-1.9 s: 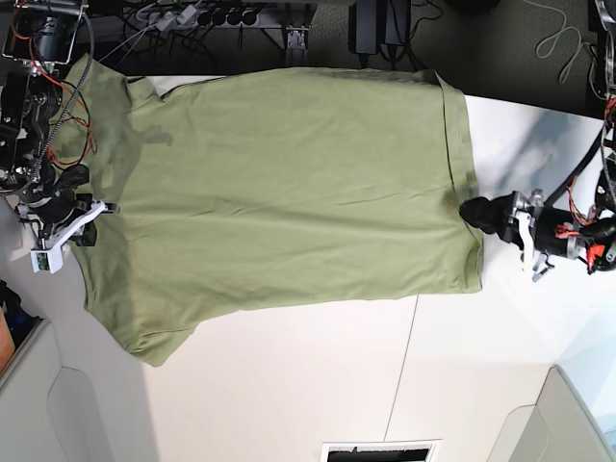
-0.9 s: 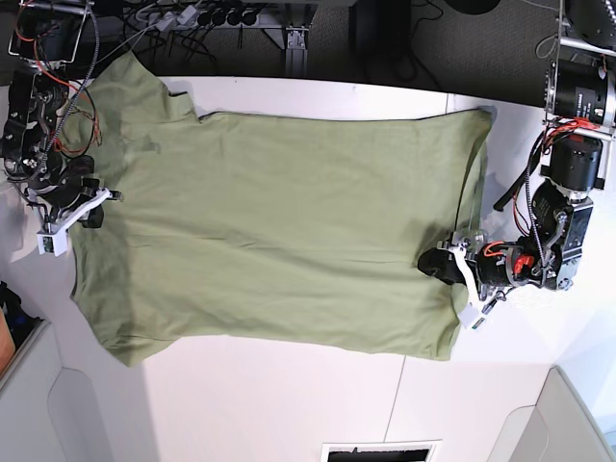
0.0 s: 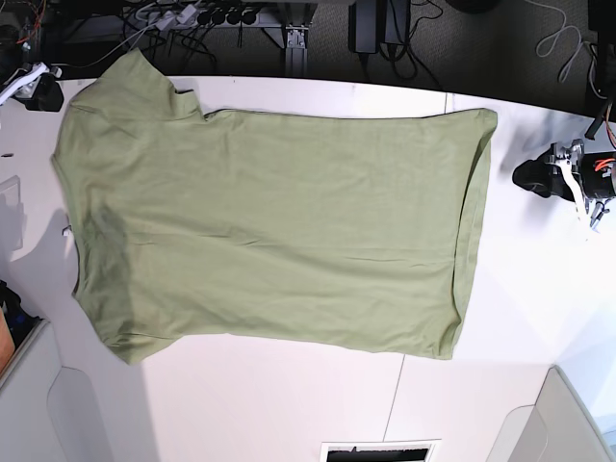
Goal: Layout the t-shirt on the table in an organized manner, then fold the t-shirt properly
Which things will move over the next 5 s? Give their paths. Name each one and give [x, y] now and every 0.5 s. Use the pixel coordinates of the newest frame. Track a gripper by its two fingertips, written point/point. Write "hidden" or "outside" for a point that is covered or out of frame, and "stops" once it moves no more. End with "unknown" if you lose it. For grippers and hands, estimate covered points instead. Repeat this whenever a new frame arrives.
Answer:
green t-shirt: [262, 222] [262, 222] [262, 222] [262, 222] [262, 222] [266, 248] [260, 262] [256, 267] [255, 267] [254, 266] [264, 215]
robot's left gripper: [527, 187]/[511, 177] [537, 154]/[518, 148] [504, 134]/[483, 123] [499, 137]/[475, 125] [457, 127]/[455, 126] [485, 187]/[483, 185] [472, 233]/[460, 226] [474, 249]/[452, 237] [484, 251]/[458, 239] [453, 239]/[451, 238] [467, 165]/[465, 163]
robot's right gripper: [53, 119]/[42, 117] [57, 114]/[40, 111] [71, 112]/[55, 108] [102, 111]/[85, 109] [108, 112]/[107, 112] [80, 192]/[79, 192] [77, 211]/[76, 211] [69, 217]/[49, 210] [66, 207]/[45, 199] [84, 197]/[82, 196] [75, 139]/[73, 139]

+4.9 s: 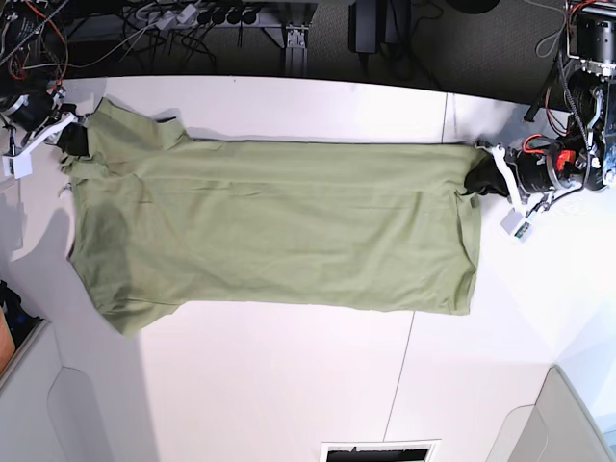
green t-shirt: [264, 220] [263, 196] [263, 191] [263, 191] [263, 191] [263, 191] [262, 188] [256, 145] [262, 138] stops
robot's left gripper: [465, 180]/[463, 178] [468, 164]/[455, 152] [495, 205]/[475, 187] [523, 274]/[498, 264] [480, 286]/[457, 286] [458, 289]/[449, 288] [458, 272]/[457, 272] [481, 208]/[480, 207] [484, 185]/[471, 175] [522, 192]/[510, 188] [480, 173]/[466, 172]
robot's right gripper: [79, 153]/[77, 153] [73, 135]/[66, 134] [50, 177]/[31, 175] [60, 275]/[41, 268] [77, 286]/[58, 278] [91, 280]/[88, 279] [79, 264]/[78, 264] [65, 213]/[63, 213] [83, 169]/[59, 171] [39, 212]/[22, 213] [111, 165]/[111, 165]

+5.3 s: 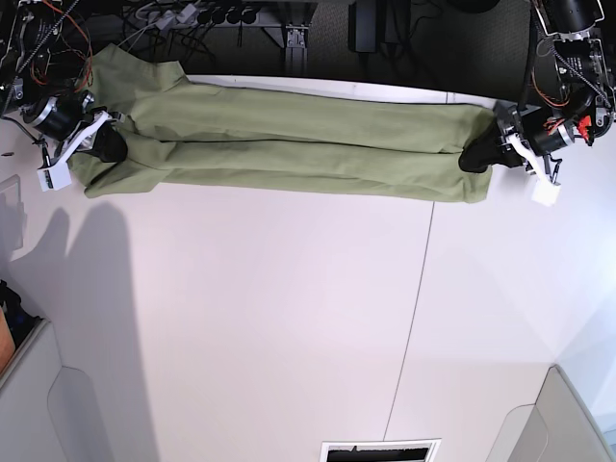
green t-shirt: [266, 138] [300, 156] [240, 146] [226, 141] [233, 143] [238, 143] [225, 148] [199, 162] [223, 178] [234, 173] [244, 167]
robot's left gripper: [465, 167]/[461, 167] [510, 219]/[508, 218] [355, 179]/[353, 176] [302, 189]/[282, 159] [295, 210]/[275, 178] [383, 199]/[359, 174] [409, 194]/[385, 173] [406, 185]/[381, 170] [325, 165]/[302, 147] [359, 182]/[336, 168] [346, 203]/[331, 180]
robot's right gripper: [119, 166]/[118, 166] [119, 169]/[119, 169] [119, 170]/[119, 170] [120, 170]/[119, 170] [80, 195]/[57, 197] [113, 140]/[89, 139] [138, 146]/[135, 145] [81, 186]/[78, 186] [205, 218]/[202, 219] [298, 189]/[266, 206] [200, 297]/[200, 297]

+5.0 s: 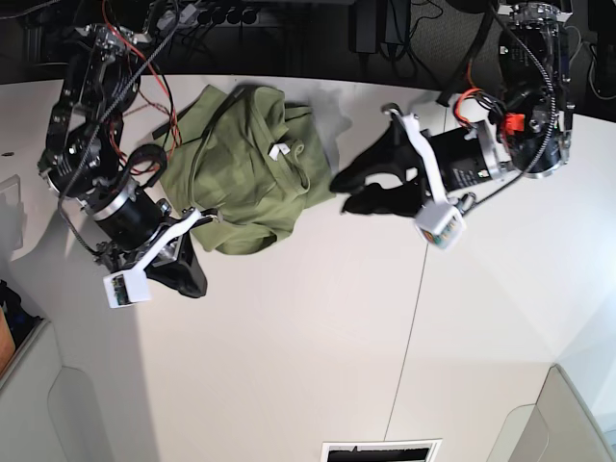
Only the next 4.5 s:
green t-shirt: [244, 167] [241, 162] [283, 167] [311, 179] [325, 187] stops
robot's left gripper: [346, 203]/[331, 180] [265, 136]/[252, 116] [318, 206]/[304, 190] [316, 247]/[302, 233] [342, 249]/[330, 231] [396, 219]/[381, 208] [373, 214]/[359, 204] [437, 190]/[420, 177] [487, 54]/[476, 47] outside
robot's right gripper: [200, 297]/[200, 297] [241, 278]/[241, 278] [245, 216]/[245, 217] [259, 208]/[259, 208] [239, 235]/[238, 235] [292, 237]/[292, 237] [291, 230]/[290, 230] [254, 208]/[254, 208] [203, 49]/[203, 49] outside

